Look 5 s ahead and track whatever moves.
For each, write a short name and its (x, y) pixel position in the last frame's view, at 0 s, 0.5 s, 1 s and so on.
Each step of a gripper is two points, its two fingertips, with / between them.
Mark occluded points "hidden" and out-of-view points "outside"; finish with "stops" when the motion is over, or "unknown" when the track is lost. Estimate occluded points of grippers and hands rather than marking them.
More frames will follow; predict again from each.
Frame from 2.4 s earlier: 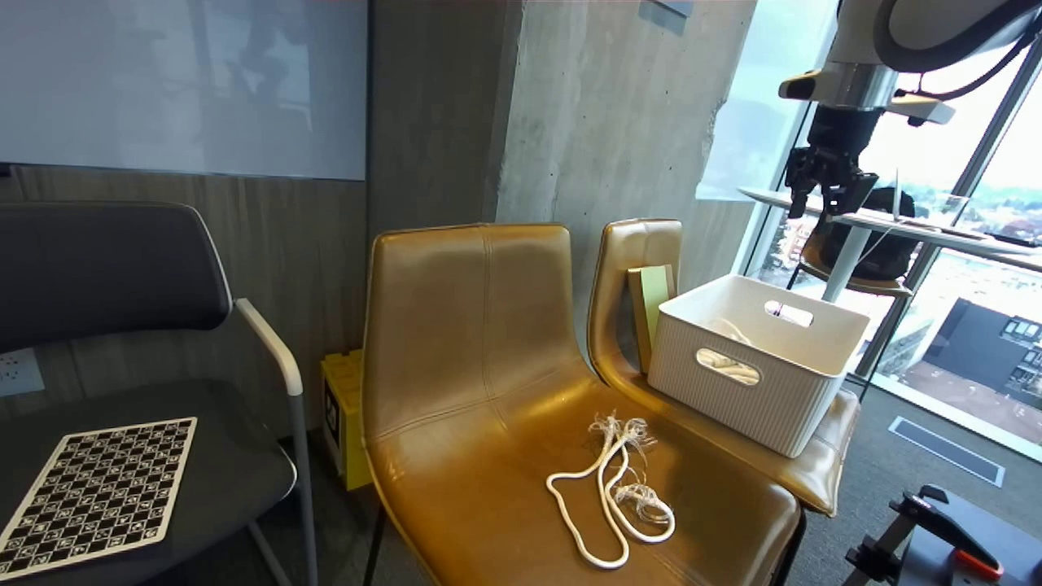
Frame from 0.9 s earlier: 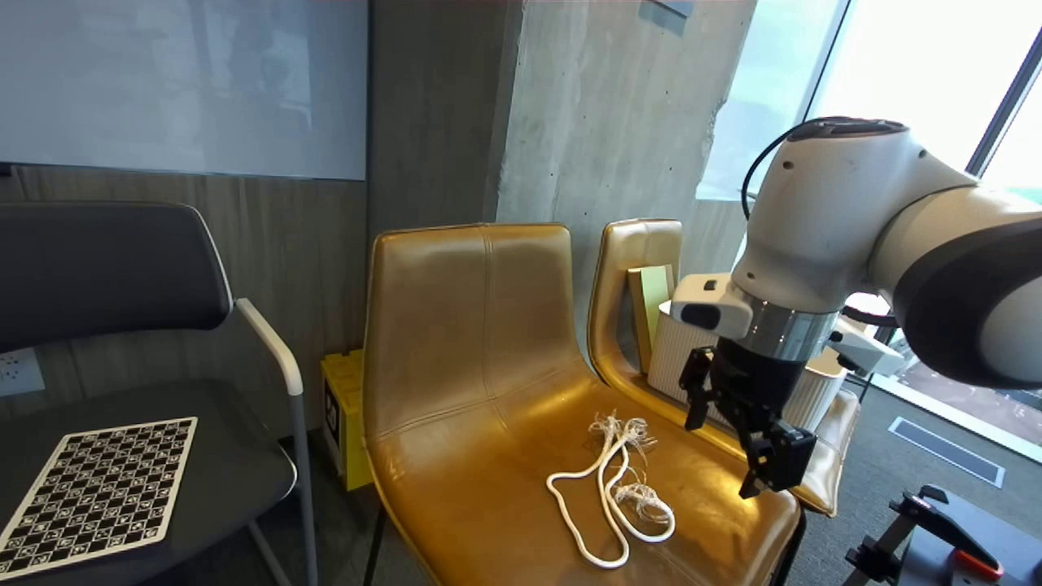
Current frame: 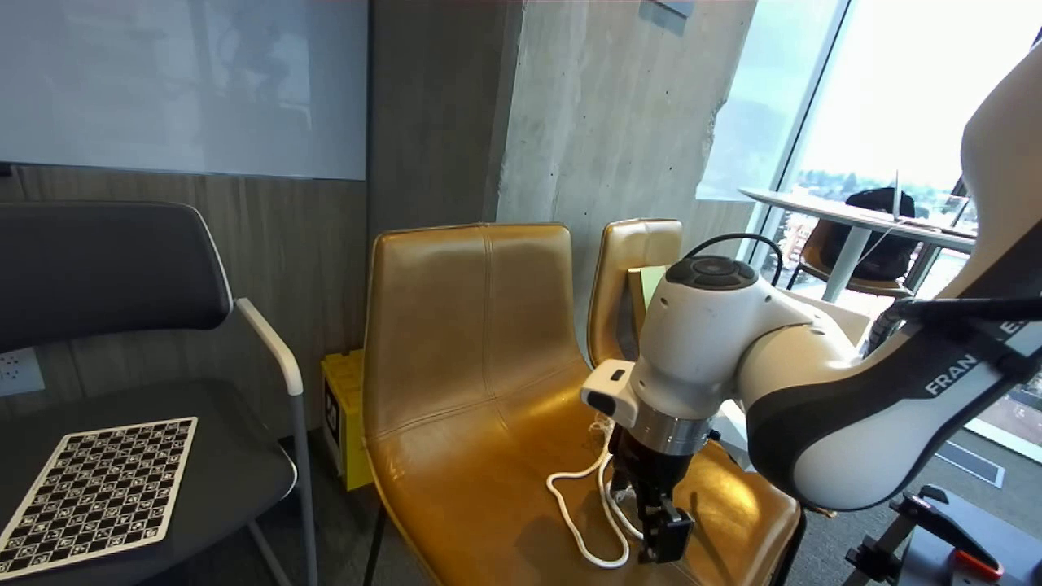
short white rope: (637, 487) (639, 489) (648, 471) (680, 367) (721, 240) (756, 189) (792, 138) (798, 198) (791, 281) (770, 375) (717, 427)
long white rope: (593, 490) (592, 490) (591, 489) (603, 463) (636, 401) (662, 381) (689, 361) (694, 386) (685, 420) (678, 455) (668, 475)
gripper: (618, 490)/(645, 555) (612, 513)/(629, 564) (628, 499)/(632, 509) (672, 354)/(673, 357) (726, 190)/(727, 192) (816, 61)/(817, 63) (829, 42)/(831, 44) (796, 157)/(799, 161) (802, 240)/(805, 243) (790, 336)/(793, 340) (746, 382)/(749, 387)

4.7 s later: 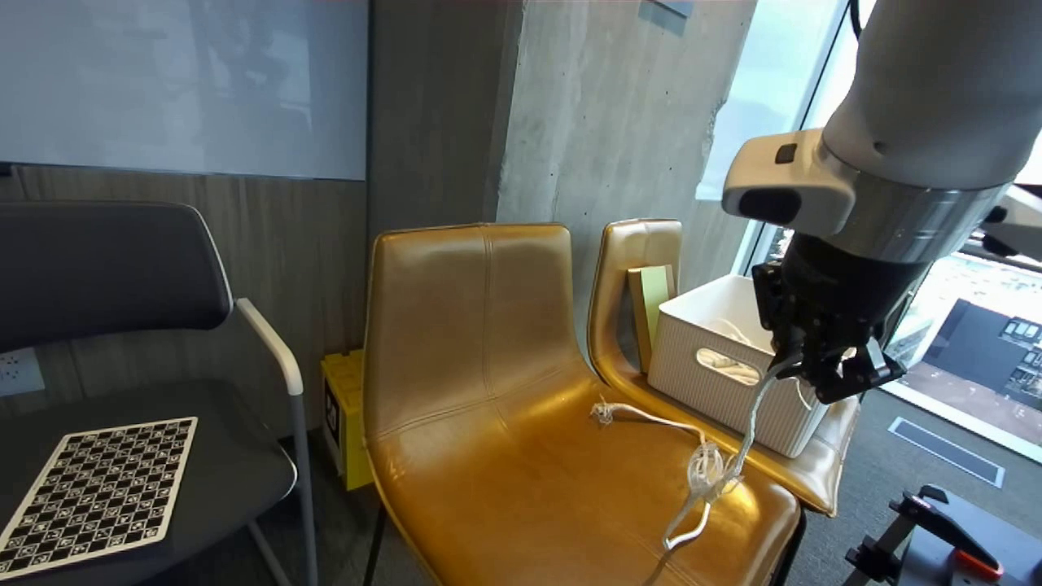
short white rope: (760, 413) (695, 434) (643, 495) (637, 505) (637, 505) (637, 505) (637, 505) (632, 503) (628, 479) (624, 454) (669, 308)
long white rope: (676, 469) (665, 478) (650, 498) stops
gripper: (779, 367)/(783, 372) (724, 384)/(729, 390) (664, 301)/(686, 339) (664, 272)/(697, 327) (655, 341)/(686, 389) (617, 416)/(650, 470) (591, 427)/(617, 477) (588, 444)/(609, 489) (593, 448)/(601, 465) (623, 372)/(623, 372) (667, 224)/(667, 225)

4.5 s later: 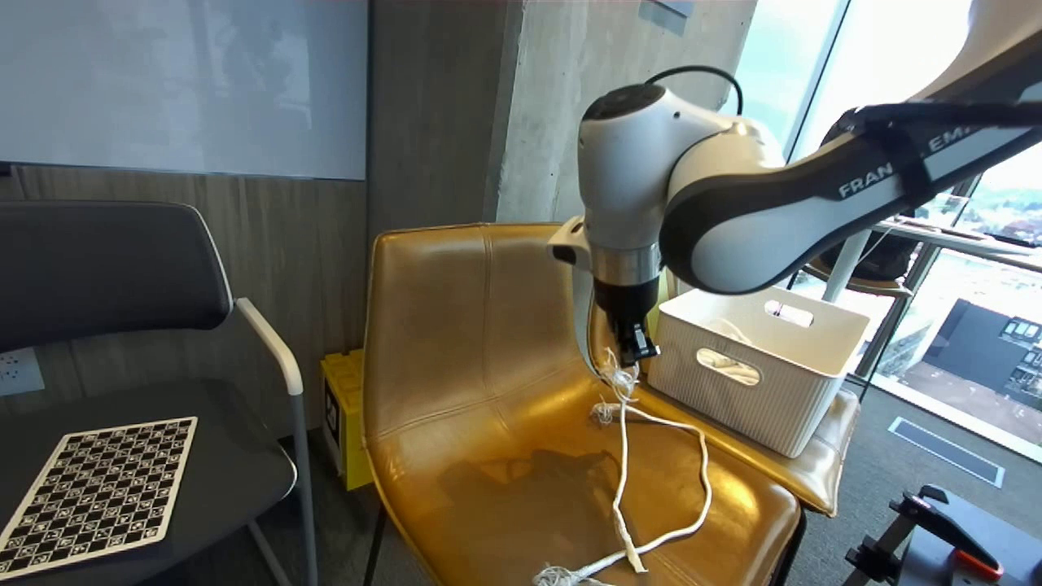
short white rope: (624, 453) (672, 298) (721, 143) (733, 210) (746, 276) (757, 339) hidden hidden hidden hidden hidden
gripper: (626, 363)/(626, 364) (671, 213)/(671, 213) (752, 46)/(752, 46) (859, 5)/(860, 5) (886, 61)/(887, 62) (857, 88)/(870, 98) (791, 124)/(815, 140) (725, 178)/(751, 201) (696, 290)/(721, 328) (711, 439)/(749, 505) (712, 464)/(758, 539)

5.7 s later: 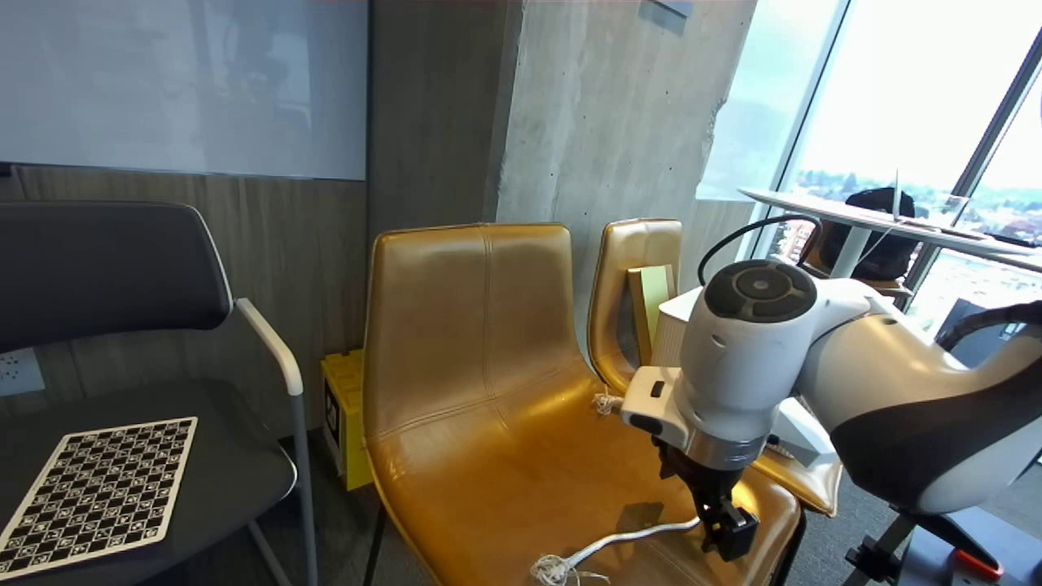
long white rope: (645, 496) (643, 495) (630, 486) (637, 418) (677, 327) (758, 231) (840, 136) (856, 158) (819, 233) hidden hidden
gripper: (667, 476)/(707, 542) (654, 487)/(677, 528) (662, 491)/(665, 497) (677, 387)/(680, 392) (705, 215)/(707, 220) (795, 75)/(796, 79) (887, 16)/(889, 18) (895, 63)/(898, 65) (844, 157)/(847, 158) (821, 174)/(826, 179) (823, 166)/(838, 184)

